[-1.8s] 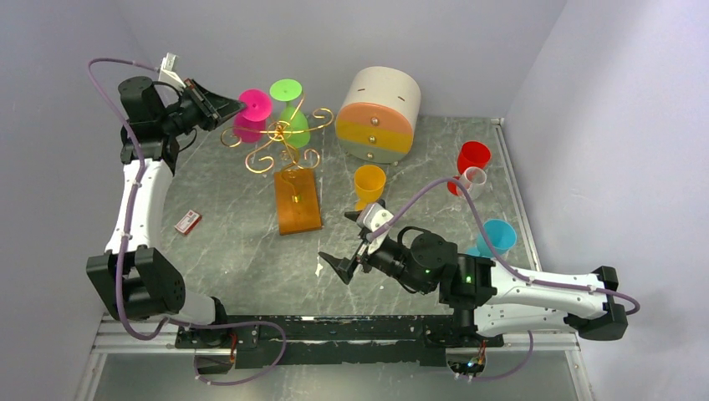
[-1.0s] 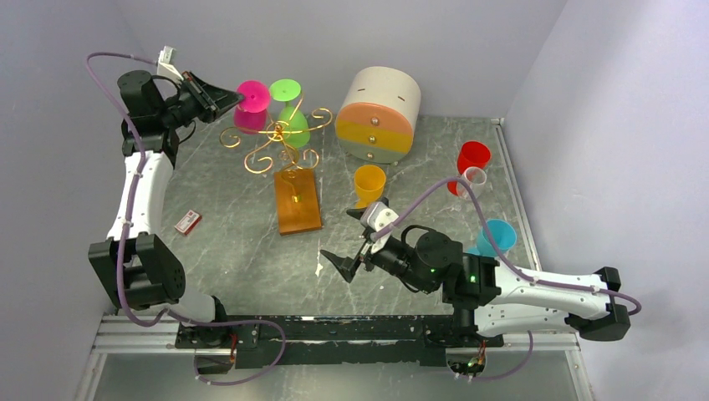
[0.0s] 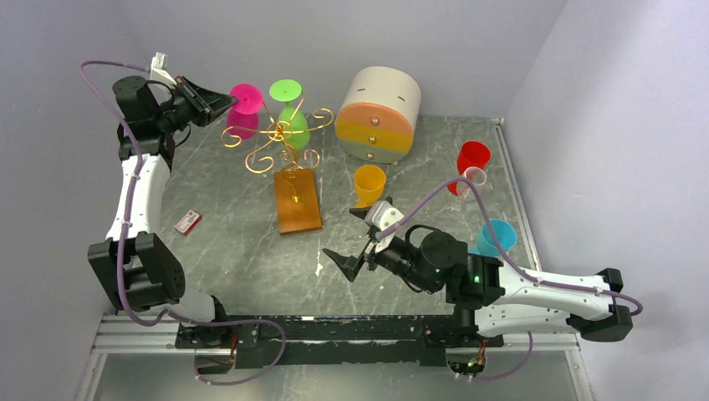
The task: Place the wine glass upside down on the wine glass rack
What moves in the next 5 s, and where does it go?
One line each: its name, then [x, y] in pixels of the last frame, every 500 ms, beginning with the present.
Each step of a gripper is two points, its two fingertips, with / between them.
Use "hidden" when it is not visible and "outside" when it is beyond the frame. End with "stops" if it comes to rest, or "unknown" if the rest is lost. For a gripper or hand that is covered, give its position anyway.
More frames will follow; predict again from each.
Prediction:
pink wine glass: [245, 113] [252, 129] stops
orange wine glass: [369, 189] [369, 189] [369, 189] [369, 189] [369, 189] [369, 189] [368, 190] [364, 196] [362, 200] [355, 210] [347, 220]
robot's left gripper: [236, 100]/[237, 99] [235, 107]/[237, 103] [224, 110]/[232, 101] [202, 144]/[223, 126] [214, 195]/[236, 183] [234, 206]/[255, 203] [236, 204]/[256, 204] [237, 204]/[257, 204] [241, 202]/[260, 207] [250, 199]/[268, 219] [287, 209]/[296, 237]
robot's right gripper: [324, 247]/[349, 210] [329, 241]/[356, 206] [338, 230]/[372, 204] [346, 222]/[381, 200] [368, 187]/[400, 181] [386, 180]/[394, 180] [379, 178]/[388, 178] [380, 180]/[381, 180] [381, 181]/[381, 181] [371, 190]/[371, 190] [365, 199]/[365, 199]

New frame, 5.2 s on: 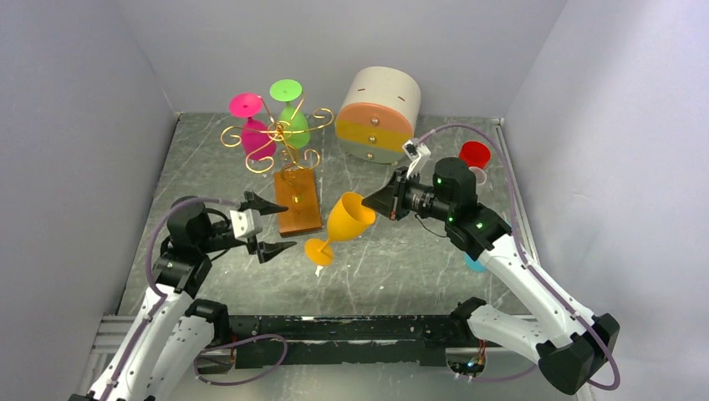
orange wine glass: [343, 225] [334, 220] [327, 216] [325, 218] [315, 207] [304, 194] [280, 164] [219, 134] [175, 142] [196, 172] [223, 175]
robot's left gripper: [289, 210]/[296, 243] [288, 215]/[292, 248] [291, 225]/[292, 254] [293, 240]/[293, 246] [293, 248]/[293, 250] [289, 238]/[289, 239] [279, 214]/[279, 215] [249, 181]/[249, 181] [198, 158]/[198, 158] [209, 170]/[209, 170] [231, 169]/[232, 169]
robot's right gripper: [364, 201]/[364, 201] [356, 196]/[357, 196] [351, 191]/[351, 191] [349, 194]/[349, 194] [354, 194]/[361, 191] [364, 193]/[380, 186] [366, 196]/[384, 189] stops

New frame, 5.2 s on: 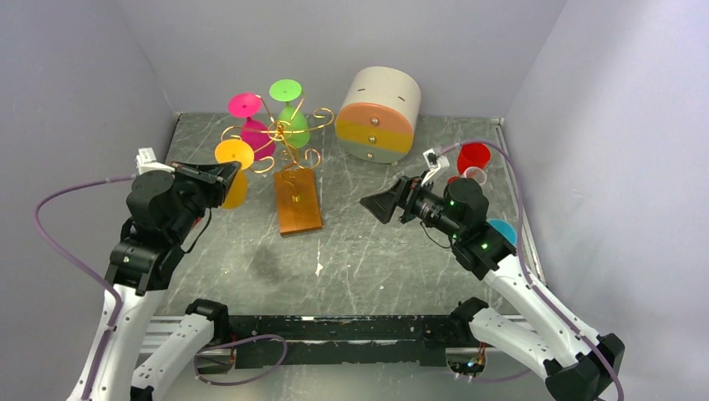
orange wine glass: [232, 174] [240, 165] [244, 155] [245, 149] [238, 144] [231, 143] [226, 146] [228, 159] [232, 167] [237, 166] [239, 163]
robot's left gripper: [238, 164]/[238, 163] [247, 153]/[247, 152] [248, 143]/[248, 142] [249, 137]/[250, 137] [246, 133]/[246, 132] [231, 129]/[231, 128] [230, 133]/[230, 132] [229, 140]/[229, 137] [232, 145]/[232, 141] [230, 152]/[231, 145] [216, 160]/[217, 151]

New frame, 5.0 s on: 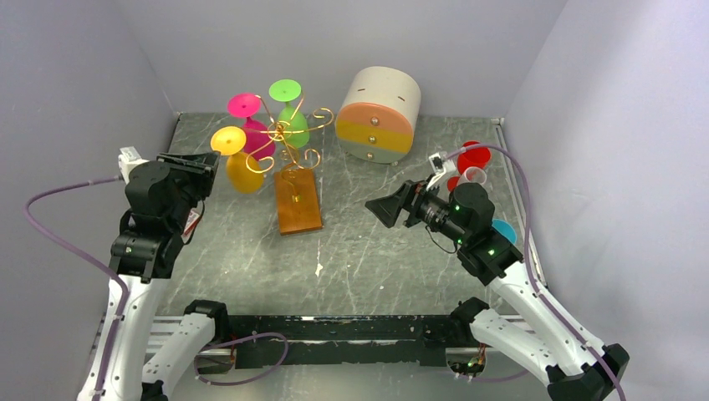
blue wine glass: [492, 243] [492, 243] [492, 243] [492, 243] [492, 243] [490, 244] [484, 239] [476, 230] [441, 213] [396, 210] [361, 213]
robot's left gripper: [214, 161]/[216, 152] [192, 184]/[210, 159] [222, 198]/[249, 193] [231, 201]/[259, 208] [233, 201]/[260, 208] [234, 201]/[260, 208] [236, 202]/[262, 210] [238, 200]/[263, 210] [258, 197]/[276, 215] [273, 209]/[283, 246] [283, 217]/[286, 250]
robot's right gripper: [367, 202]/[389, 196] [373, 198]/[398, 197] [424, 185]/[453, 206] [469, 210]/[482, 221] [487, 219]/[498, 230] [482, 224]/[489, 230] [483, 223]/[484, 223] [473, 212]/[473, 212] [445, 198]/[445, 198] [405, 202]/[405, 202] [383, 202]/[383, 202]

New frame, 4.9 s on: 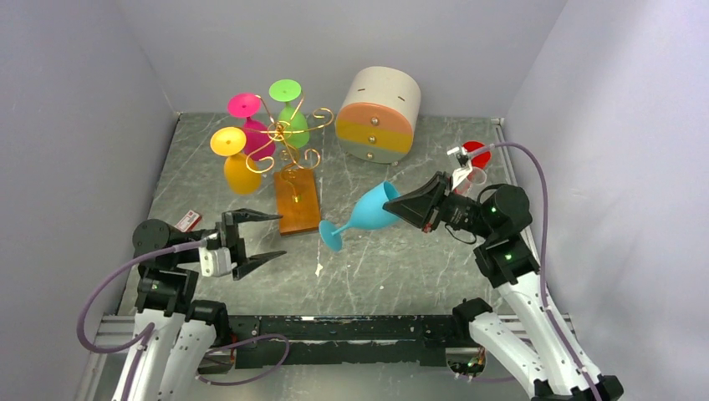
blue wine glass: [364, 213] [338, 212] [322, 209] [317, 206] [311, 201] [296, 181] [280, 170] [260, 174] [252, 189] [260, 188] [252, 191]
robot's left gripper: [282, 217]/[286, 250] [286, 214]/[287, 246] [288, 228]/[288, 246] [288, 242]/[288, 243] [288, 244]/[288, 245] [284, 231]/[284, 232] [275, 219]/[275, 220] [258, 219]/[259, 220] [248, 214]/[248, 215] [251, 209]/[251, 209] [244, 204]/[244, 204]
robot's right gripper: [384, 203]/[384, 203] [356, 197]/[356, 196] [343, 195]/[343, 195] [345, 195]/[346, 188] [368, 194]/[378, 179] [367, 203]/[381, 191] [371, 200]/[386, 188] [369, 199]/[392, 185] stops

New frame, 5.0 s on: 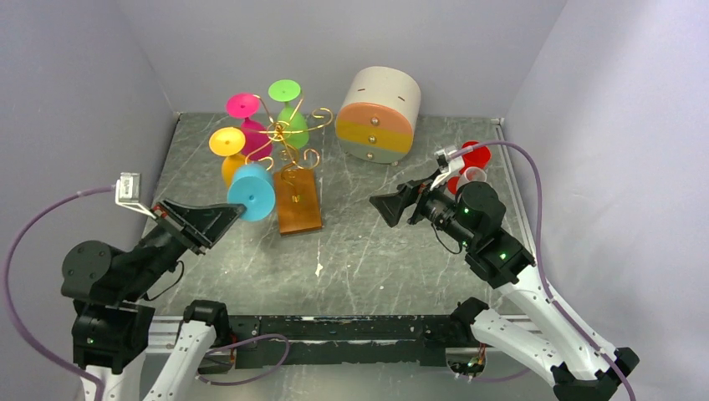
orange wine glass: [235, 162] [236, 162] [236, 162] [236, 162] [235, 161] [234, 161] [232, 160] [226, 149] [229, 145] [233, 148] [235, 150]
blue wine glass: [251, 192] [251, 200] [261, 197] [269, 185] [271, 176] [269, 169] [267, 163] [258, 163] [255, 166] [257, 170] [260, 174]
robot's left gripper: [242, 204]/[243, 204] [242, 207]/[243, 207] [253, 198]/[253, 197] [260, 178]/[260, 178] [264, 166]/[264, 165] [265, 157]/[265, 157] [260, 152]/[260, 152] [252, 153]/[252, 152] [249, 157]/[249, 156] [250, 161]/[250, 161] [255, 168]/[255, 166]

